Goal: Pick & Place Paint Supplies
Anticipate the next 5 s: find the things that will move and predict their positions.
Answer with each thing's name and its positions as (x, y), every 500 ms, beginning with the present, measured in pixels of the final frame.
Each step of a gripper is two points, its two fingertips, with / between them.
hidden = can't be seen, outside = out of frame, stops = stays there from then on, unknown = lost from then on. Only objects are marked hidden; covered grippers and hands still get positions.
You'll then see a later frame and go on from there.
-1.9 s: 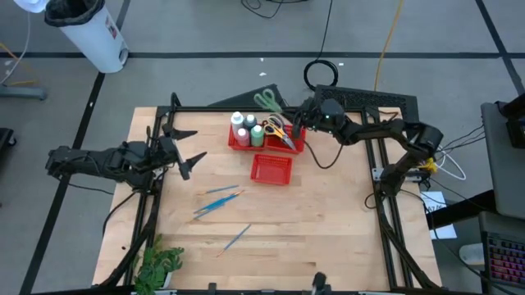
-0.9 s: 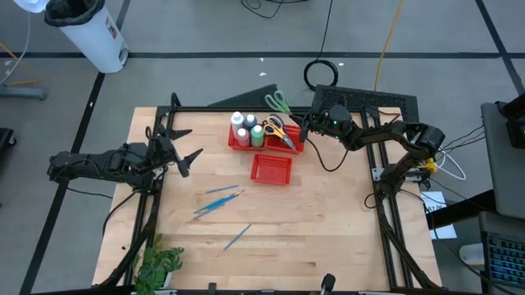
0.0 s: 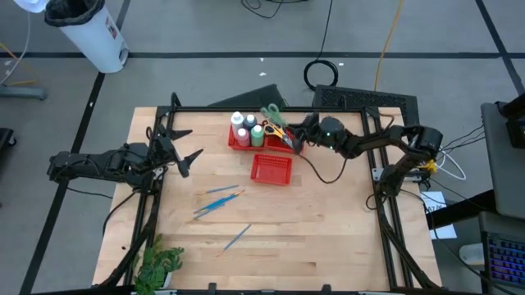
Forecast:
green-handled scissors: (276, 118) (281, 124) (277, 126) stops
robot's left gripper: (194, 131)/(204, 149) (194, 131)/(204, 149) (194, 131)/(204, 149) (194, 131)/(204, 149) (194, 131)/(204, 149) (194, 131)/(204, 149) (204, 147)/(211, 163) (196, 172)/(203, 189) (196, 183)/(201, 200) (200, 192)/(202, 199) (203, 195)/(203, 196)
robot's right gripper: (286, 125)/(287, 125) (290, 132)/(291, 131) (282, 133)/(283, 132) (282, 136)/(284, 135) (284, 135)/(288, 130) (288, 130)/(291, 124) (292, 134)/(295, 128) stops

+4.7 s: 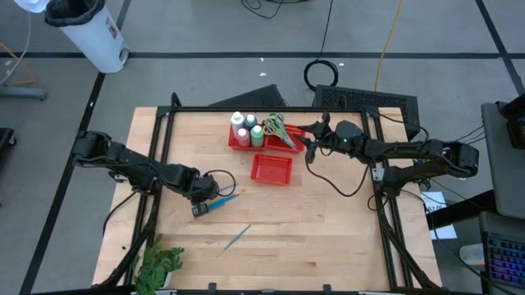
thin light blue paintbrush: (218, 190) (218, 191) (224, 181) (232, 176) (242, 171) (262, 170) (273, 169) stops
robot's left gripper: (203, 194)/(203, 197) (203, 195)/(203, 195) (206, 189)/(206, 189) (227, 181)/(227, 181) (239, 168)/(239, 168) (258, 167)/(258, 167) (259, 171)/(259, 171) (259, 171)/(259, 172) (259, 167)/(259, 170) (252, 158)/(254, 169) (226, 180)/(229, 191)

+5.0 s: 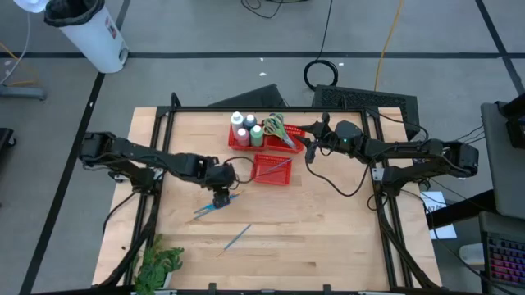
thick bright blue paintbrush: (224, 200) (224, 200) (226, 198) (228, 194) (231, 190) (240, 176) (259, 161) (270, 163) (273, 166) stops
robot's left gripper: (226, 180)/(229, 191) (243, 180)/(246, 191) (241, 184)/(244, 194) (243, 188)/(243, 189) (251, 184)/(251, 184) (261, 167)/(261, 167) (282, 158)/(282, 158) (287, 158)/(287, 158) (288, 160)/(288, 161) (285, 152)/(286, 157) (272, 153)/(274, 165)

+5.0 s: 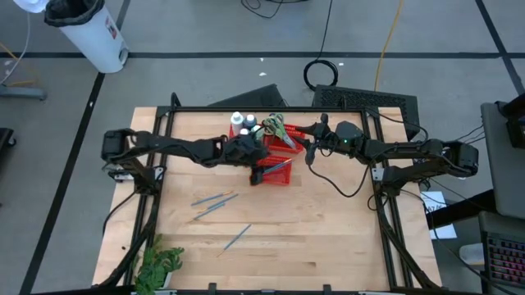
robot's left gripper: (272, 153)/(274, 165) (244, 172)/(247, 183) (238, 177)/(242, 187) (238, 176)/(241, 187) (238, 176)/(242, 187) (240, 176)/(243, 187) (240, 176)/(243, 187) (236, 179)/(239, 190) (233, 188)/(236, 199) (232, 189)/(235, 200) (230, 185)/(233, 196)
robot's right gripper: (292, 136)/(295, 129) (292, 136)/(295, 129) (292, 136)/(295, 129) (291, 183)/(289, 176) (283, 193)/(283, 192) (286, 180)/(286, 180) (286, 181)/(286, 181) (292, 175)/(293, 175) (295, 162)/(297, 156) (294, 173)/(296, 164) (294, 173)/(296, 164)

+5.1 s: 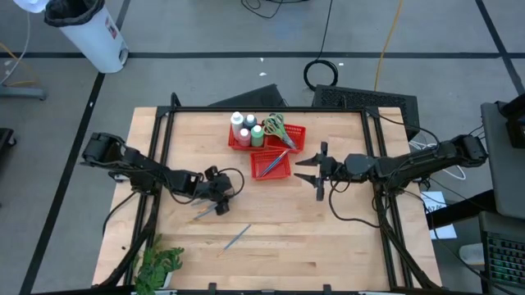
light blue paintbrush: (212, 198) (212, 199) (212, 200) (212, 200) (212, 200) (212, 199) (211, 196) (232, 179) (247, 172) (260, 167) (272, 163)
robot's left gripper: (231, 185)/(234, 196) (229, 180)/(233, 191) (225, 179)/(230, 189) (226, 177)/(231, 188) (223, 179)/(229, 188) (225, 185)/(226, 186) (227, 185)/(227, 185) (252, 175)/(252, 175) (281, 161)/(281, 161) (288, 148)/(288, 148) (287, 150)/(287, 150)

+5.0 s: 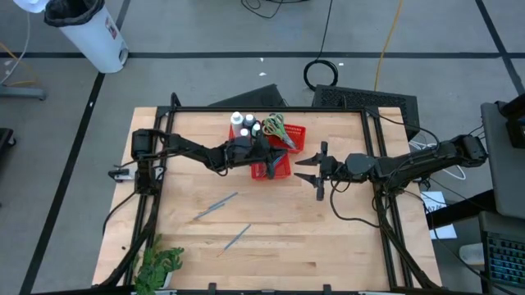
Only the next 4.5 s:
light blue paintbrush: (207, 213) (207, 213) (207, 213) (207, 213) (207, 213) (207, 213) (206, 213) (204, 219) (198, 238) (199, 238)
robot's left gripper: (287, 150)/(287, 150) (285, 151)/(286, 152) (284, 150)/(285, 154) (276, 144)/(280, 156) (239, 172)/(242, 183) (221, 209)/(222, 221) (191, 206)/(195, 217) (185, 211)/(190, 222) (194, 209)/(198, 219) (196, 205)/(200, 216)

